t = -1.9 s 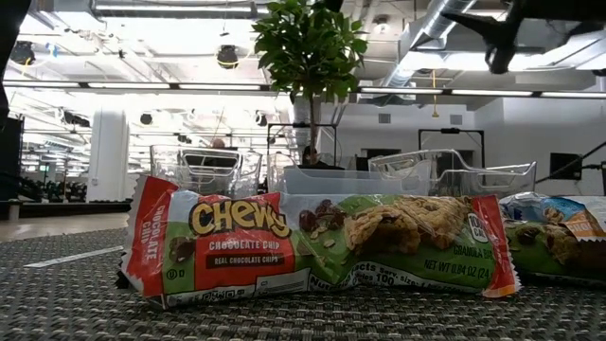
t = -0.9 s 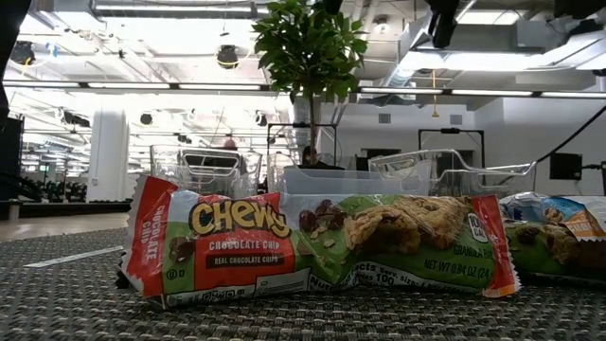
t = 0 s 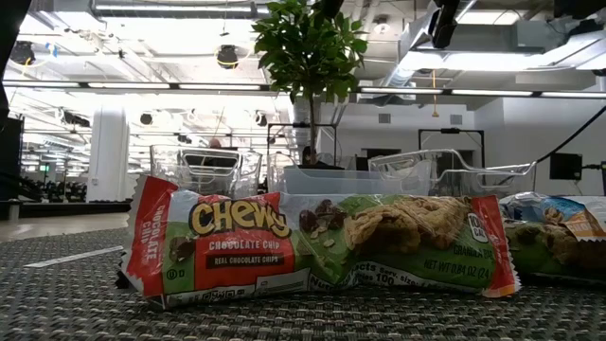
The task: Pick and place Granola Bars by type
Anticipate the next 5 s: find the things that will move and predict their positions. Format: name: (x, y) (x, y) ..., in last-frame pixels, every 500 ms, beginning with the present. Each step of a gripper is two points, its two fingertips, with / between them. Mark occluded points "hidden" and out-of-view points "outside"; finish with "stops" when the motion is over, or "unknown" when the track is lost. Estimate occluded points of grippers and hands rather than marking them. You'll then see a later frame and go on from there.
purple and green granola bar: hidden hidden hidden (449, 100) (467, 132) (477, 155) hidden hidden hidden hidden hidden
robot's left gripper: outside outside outside outside outside outside outside (336, 5)/outside stops
robot's right gripper: outside outside (403, 53)/(404, 57) (439, 113)/(441, 115) (465, 147)/(467, 148) (478, 168)/(481, 168) (482, 181)/(487, 181) (483, 185)/(489, 185) (462, 161)/(469, 165) (432, 86)/(435, 96) outside/(447, 5)

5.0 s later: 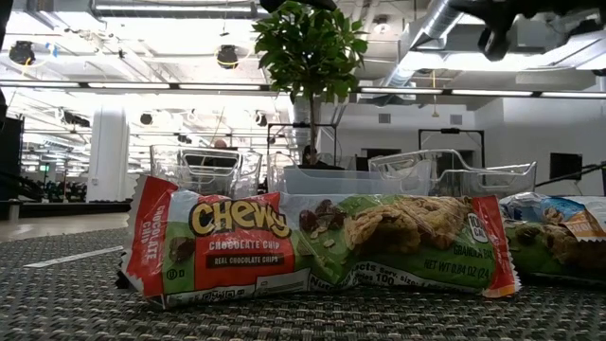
robot's left gripper: (336, 6)/outside (336, 6)/outside (329, 13)/outside (324, 18)/outside (323, 8)/outside outside outside (193, 7)/outside (145, 34)/outside (131, 86)/(73, 54) (110, 125)/(50, 102)
robot's right gripper: outside/(447, 5) outside outside outside outside (463, 8)/(451, 27) (483, 25)/(462, 47) (456, 49)/(420, 87) (444, 67)/(423, 108) (457, 50)/(438, 99) (456, 52)/(438, 100)

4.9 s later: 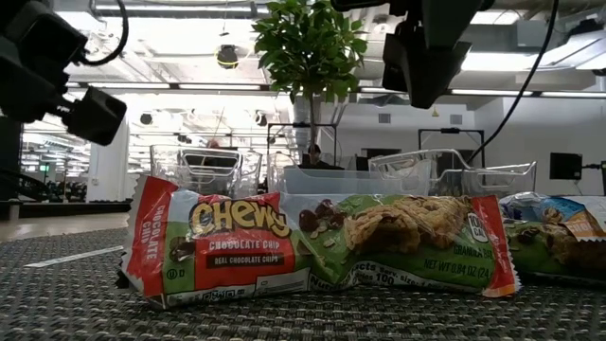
purple and green granola bar: (535, 248) (535, 248) (535, 248) (535, 248) (522, 246) (515, 245) (511, 245) (507, 245) (526, 248) stops
blue and orange granola bar: (551, 216) (551, 216) (551, 216) (551, 216) (536, 213) (531, 212) (529, 212) (526, 212) (540, 214) (544, 214) (546, 214)
robot's left gripper: (113, 119)/(54, 95) (109, 133)/(48, 114) stops
robot's right gripper: (455, 52)/(437, 100) (453, 50)/(435, 99) outside/(381, 61) (429, 113)/(400, 134) (473, 219)/(428, 212) (394, 143)/(365, 150) (369, 155)/(349, 159) (375, 174)/(356, 176) (377, 221)/(358, 217) (372, 220)/(369, 219) (375, 220)/(372, 220)

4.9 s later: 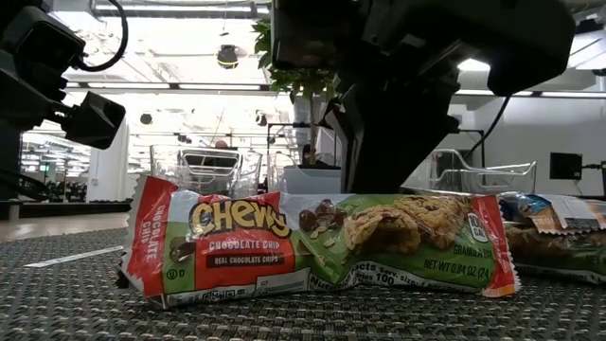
purple and light blue granola bar: hidden hidden (442, 89) (469, 51) (466, 70) (454, 104) (441, 137) hidden hidden hidden hidden
robot's right gripper: (374, 220)/(371, 219) (377, 213)/(374, 213) (396, 82)/(395, 84) (432, 43)/(431, 45) (426, 67)/(426, 68) (414, 101)/(415, 101) (416, 137)/(417, 137) (429, 170)/(430, 170) (439, 186)/(440, 186) (438, 184)/(442, 184) (412, 127)/(416, 130)

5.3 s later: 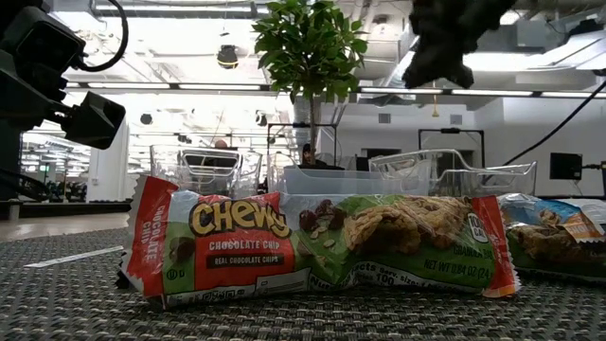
purple and green granola bar: (526, 246) (526, 246) (526, 246) (526, 246) (526, 246) (526, 246) (530, 248) (532, 247) (515, 207) (489, 94) (472, 65)
blue and orange granola bar: (551, 217) (551, 217) (551, 217) (551, 217) (551, 217) (551, 217) (557, 215) (563, 210) (560, 212) (565, 228) (567, 233)
robot's right gripper: (405, 82)/(407, 88) (434, 31)/(432, 50) (459, 2)/(447, 34) (468, 38)/(454, 68) (512, 145)/(492, 162) (523, 191)/(499, 202) (538, 244)/(513, 246) (528, 242)/(523, 242) (531, 208)/(530, 208) (466, 87)/(465, 88) (450, 54)/(450, 54)

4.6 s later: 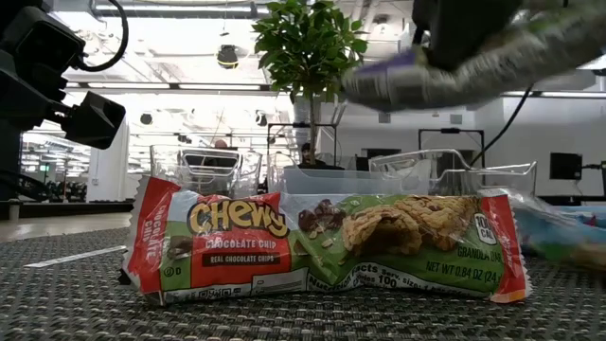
purple and green granola bar: (483, 68) (469, 64) (455, 61) (440, 57) (433, 83) (434, 124) (432, 152) hidden hidden hidden hidden
robot's right gripper: (454, 68)/(453, 69) (450, 55)/(450, 55) (440, 43)/(439, 43) (429, 61)/(429, 61) (425, 86)/(425, 86) (427, 124)/(427, 124) (431, 163)/(431, 163) (438, 186)/(438, 186) (436, 193)/(436, 192) (433, 185)/(433, 185) (418, 147)/(421, 149)

